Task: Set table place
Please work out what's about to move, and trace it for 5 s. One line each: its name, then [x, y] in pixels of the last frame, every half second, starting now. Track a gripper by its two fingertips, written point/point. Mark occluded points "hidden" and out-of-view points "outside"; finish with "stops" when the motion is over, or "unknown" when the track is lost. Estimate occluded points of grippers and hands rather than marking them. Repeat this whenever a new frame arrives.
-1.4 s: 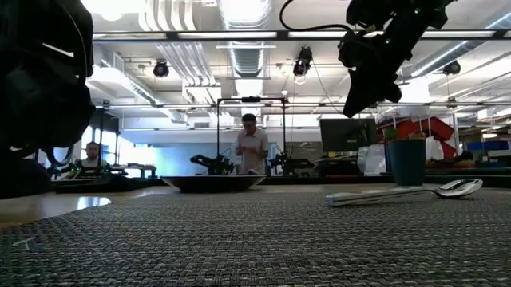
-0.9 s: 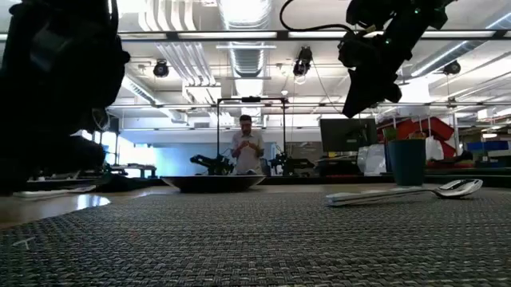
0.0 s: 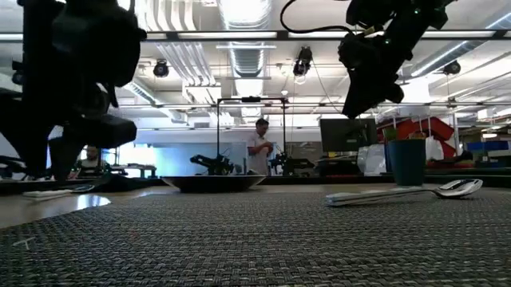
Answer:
table knife with pale handle: [59, 192] [81, 192] [104, 192] [122, 191] [122, 191] [122, 191] [125, 192] [130, 192] [136, 191] stops
dark folded napkin: [120, 183] [124, 183] [129, 183] stops
left gripper: [37, 179]/[60, 182] [66, 171]/[83, 173] [95, 164]/[106, 165] [131, 149]/[136, 147] [108, 173]/[114, 171] [104, 188]/[134, 189] [116, 190]/[133, 190] [130, 188]/[136, 187] [141, 177]/[147, 176] [137, 184]/[152, 186] [135, 189]/[154, 193]
right gripper: [343, 114]/[350, 119] [345, 109]/[351, 113] [347, 104]/[353, 107] [347, 93]/[352, 97] [343, 86]/[350, 92] [346, 88]/[355, 96] [347, 89]/[355, 96] [347, 91]/[354, 96] [348, 91]/[355, 96] [349, 92]/[357, 98] [351, 93]/[359, 100]

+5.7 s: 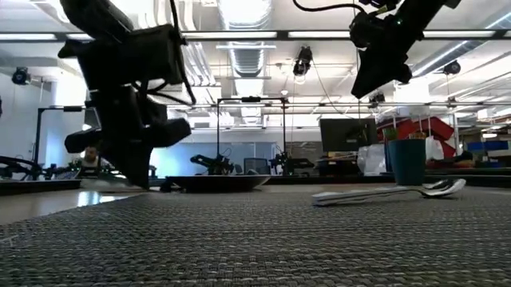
table knife with pale handle: [124, 187] [148, 191] [146, 191] [168, 192] [190, 192] [217, 194] [246, 196] [275, 199] [228, 194] [229, 194] [249, 194]
metal spoon with pale handle: [391, 192] [392, 192] [392, 192] [402, 192] [412, 193] [423, 193] [435, 194] [447, 195] [370, 191] [370, 191] [398, 191]
gray woven placemat: [263, 237] [263, 237] [263, 237] [271, 238] [279, 239] [276, 239] [270, 239] [263, 238] [263, 237] [264, 237] [271, 238]
left gripper: [143, 190]/[148, 190] [168, 163]/[172, 161] [163, 174]/[168, 172] [166, 182]/[172, 181] [169, 191]/[176, 190] [185, 198]/[192, 197] [203, 204]/[211, 203] [221, 210]/[229, 209] [191, 183]/[197, 181] [157, 203]/[164, 202] [183, 204]/[191, 201]
right gripper: [351, 93]/[359, 99] [351, 93]/[359, 99] [351, 93]/[359, 99] [351, 93]/[359, 99] [351, 93]/[359, 99] [354, 103]/[361, 109] [357, 115]/[364, 121] [361, 128]/[367, 133] [309, 124]/[316, 132] [298, 108]/[304, 113] [314, 126]/[320, 132]

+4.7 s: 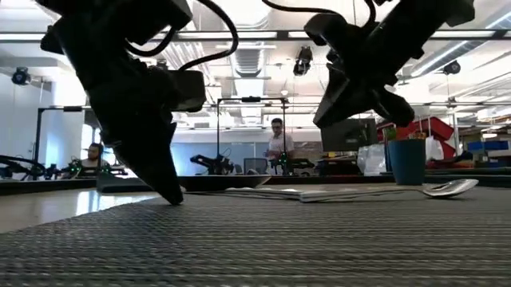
table knife with pale handle: [244, 194] [252, 194] stops
metal spoon with pale handle: [391, 191] [402, 191] [404, 191] [405, 191] [406, 191] [423, 193] [439, 195] [454, 197] [467, 200] [451, 193] [440, 192]
left gripper: [175, 205]/[182, 203] [189, 203]/[196, 200] [188, 204]/[195, 201] stops
right gripper: [314, 122]/[320, 128] [314, 129]/[320, 134] [320, 143]/[327, 148] [326, 157]/[333, 162] [332, 171]/[340, 176] [367, 176]/[375, 181] [401, 181]/[409, 186] [446, 187]/[456, 193] [497, 194]/[509, 201] [470, 191]/[480, 198] [415, 172]/[424, 177]

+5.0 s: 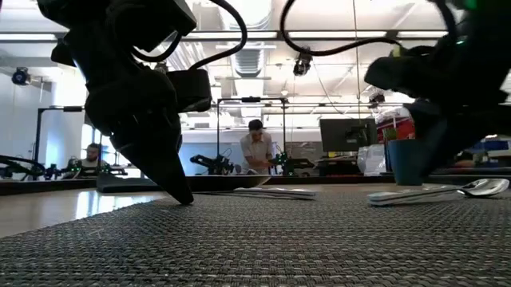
table knife with pale handle: [252, 194] [257, 194] stops
metal spoon with pale handle: [440, 192] hidden hidden hidden hidden hidden [495, 167] [497, 165] hidden [429, 2] [442, 26]
right gripper: [415, 172]/[424, 177] outside outside outside outside outside outside outside [479, 134]/[487, 140] outside outside

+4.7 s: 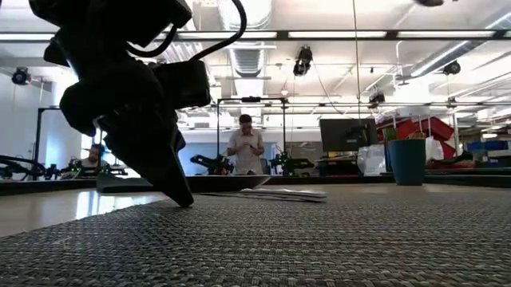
metal spoon with pale handle: [429, 2] [452, 41] [474, 80] [483, 116] [489, 151] [494, 187] stops
left gripper: [184, 207]/[192, 204] [193, 199]/[201, 196] [202, 191]/[210, 188] [200, 194]/[208, 191] [195, 199]/[203, 196] [190, 204]/[198, 201] [190, 204]/[198, 201] [189, 205]/[197, 202] [190, 204]/[198, 201] [198, 149]/[205, 145] [127, 102]/[135, 99]
right gripper: outside outside [503, 73]/[509, 77] outside outside outside outside outside outside [290, 99]/[303, 107] [263, 135]/[274, 142]

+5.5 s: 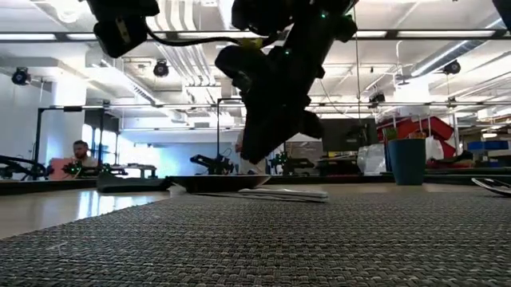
table knife with pale handle: [260, 195] [263, 195] [264, 195] [266, 195] [269, 195] [272, 195] [275, 157] [290, 102] [338, 113] [392, 141] [454, 188]
right gripper: [242, 157]/[255, 164] [247, 195]/[255, 199] [248, 196]/[256, 199] [247, 182]/[263, 186] [258, 186]/[270, 190] [268, 193]/[275, 197] [269, 156]/[275, 159] [288, 100]/[297, 105] [364, 111]/[373, 117] [453, 140]/[461, 146] outside

